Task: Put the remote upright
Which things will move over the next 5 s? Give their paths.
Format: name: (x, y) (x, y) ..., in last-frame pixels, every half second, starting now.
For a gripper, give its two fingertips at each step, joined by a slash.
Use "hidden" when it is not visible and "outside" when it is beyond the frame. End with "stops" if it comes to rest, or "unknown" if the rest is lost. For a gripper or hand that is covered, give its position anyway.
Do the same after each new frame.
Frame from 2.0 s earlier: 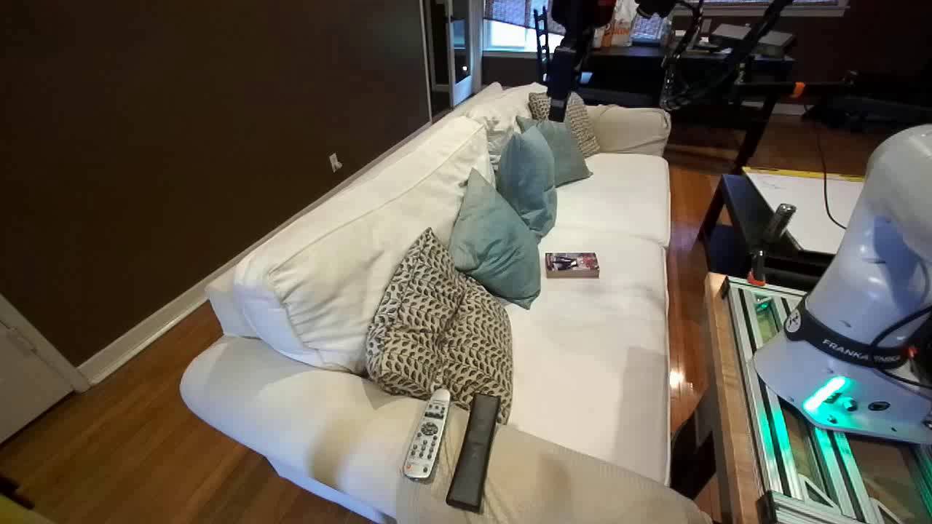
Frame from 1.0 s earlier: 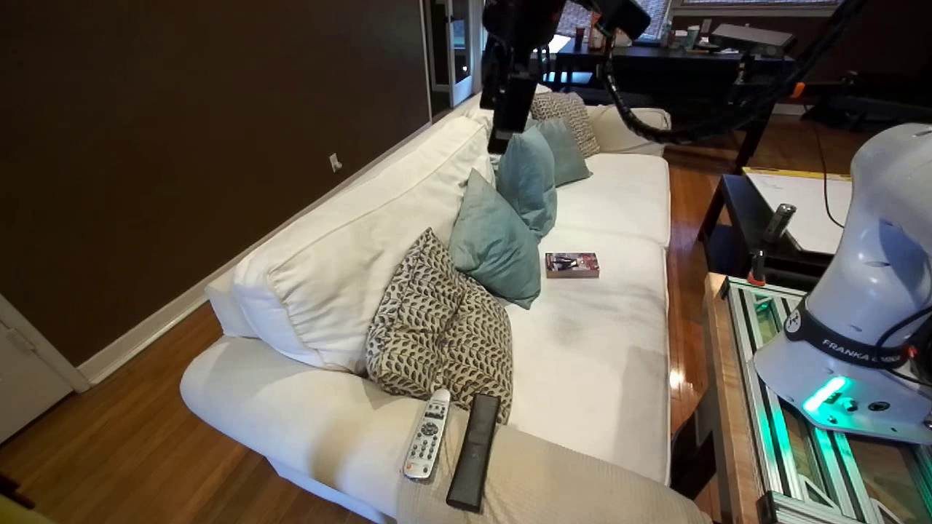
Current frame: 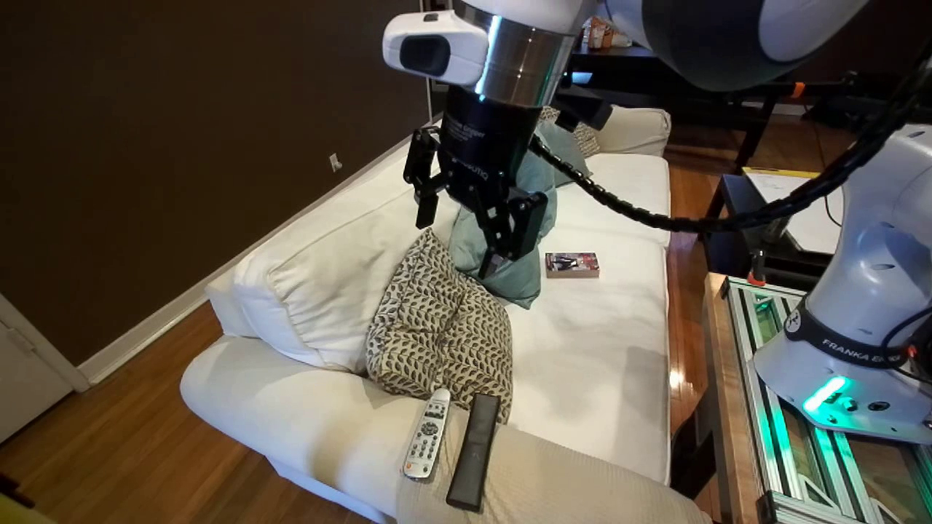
gripper: (425, 225)/(483, 271) (425, 226)/(483, 271) (427, 249)/(487, 291) (433, 326)/(500, 358) (436, 383)/(504, 399) (435, 412)/(500, 426) (448, 448)/(510, 462) (453, 460)/(514, 474) (463, 465)/(522, 477) (454, 480)/(511, 489) (449, 486)/(505, 494)

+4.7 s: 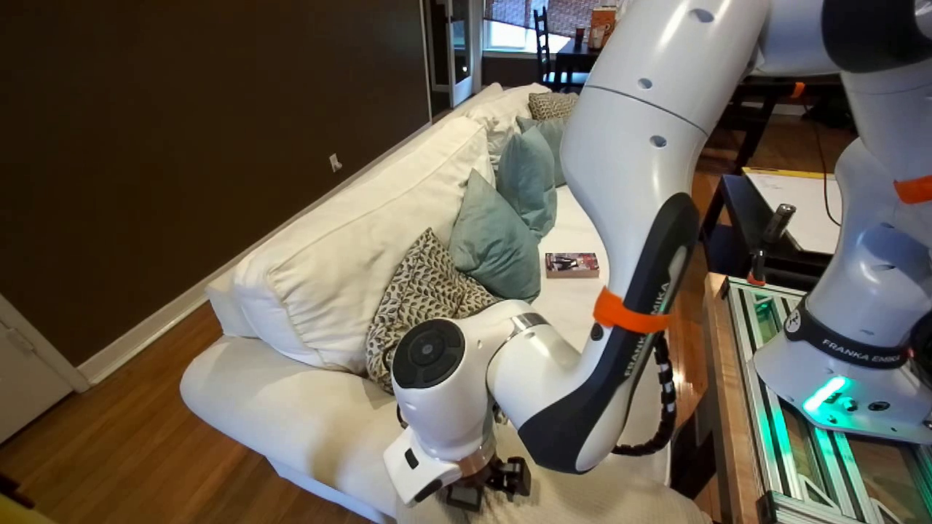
gripper: (451, 482)/(508, 490) (448, 489)/(502, 497) (443, 491)/(497, 498) (442, 485)/(494, 492) (435, 486)/(489, 494) (431, 497)/(484, 505) (431, 500)/(480, 507) (428, 498)/(481, 505) (427, 495)/(481, 503) (433, 497)/(477, 503) (438, 500)/(473, 504)

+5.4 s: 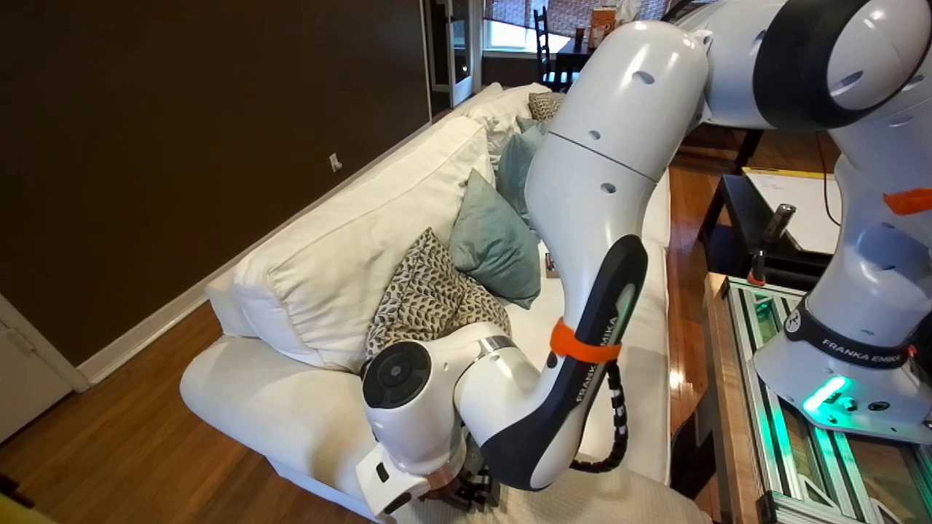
black remote control: (467, 456) (467, 456) (467, 456) (467, 456) (467, 456) (468, 456) (468, 457) (473, 453) (486, 442) (498, 432) (502, 424)
gripper: (425, 493)/(479, 501) (430, 491)/(483, 500) (434, 490)/(487, 503) (440, 482)/(490, 497) (440, 479)/(491, 494) (438, 482)/(490, 495) (447, 486)/(479, 494) (445, 486)/(477, 493) (457, 469)/(490, 478) (479, 447)/(512, 457) (483, 433)/(517, 443)

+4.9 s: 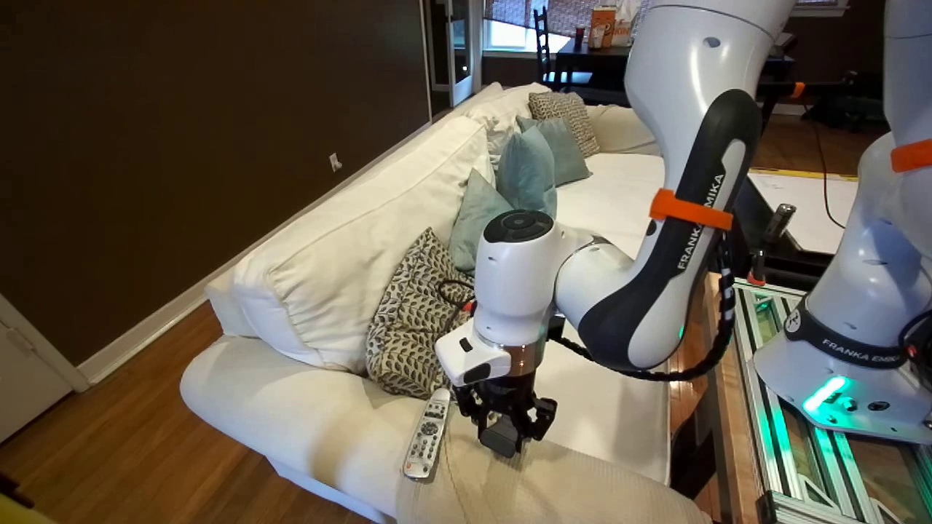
black remote control: (504, 424) (498, 424) (493, 426) (487, 430) (482, 437) (483, 438) (484, 439) (484, 441) (487, 442) (493, 444) (495, 444)
gripper: (484, 435)/(517, 445) (477, 436)/(512, 446) (474, 433)/(511, 443) (466, 431)/(504, 442) (463, 442)/(502, 453) (468, 432)/(506, 442) (471, 427)/(508, 438) (471, 424)/(508, 436) (476, 414)/(511, 428) (488, 417)/(523, 430) (488, 410)/(522, 423)

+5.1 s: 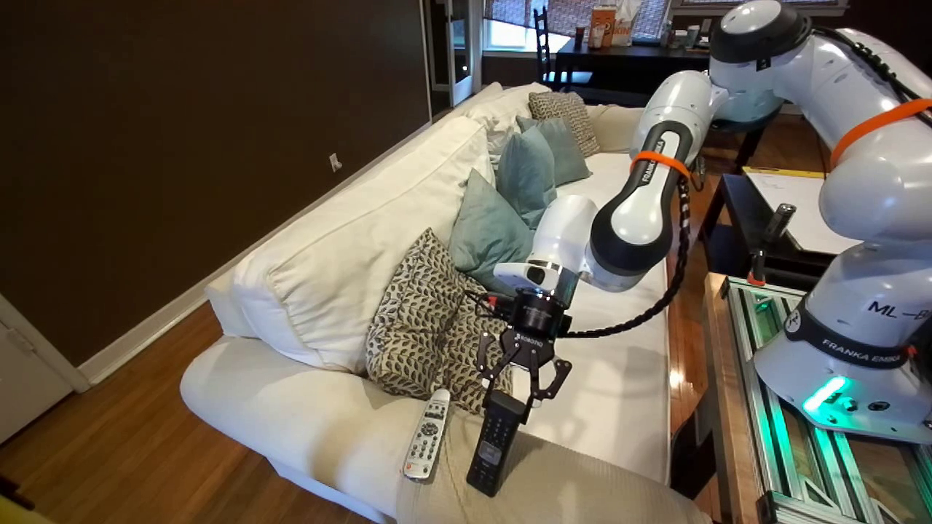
black remote control: (495, 444) (502, 452) (519, 463) (523, 480) (526, 517) stops
gripper: (488, 408)/(522, 422) (494, 407)/(527, 419) (512, 412)/(545, 420) (525, 410)/(557, 415) (533, 407)/(565, 411) (538, 404)/(562, 406) (522, 391)/(572, 396) (520, 390)/(572, 395) (518, 393)/(570, 398) (522, 397)/(578, 401) (543, 393)/(600, 395)

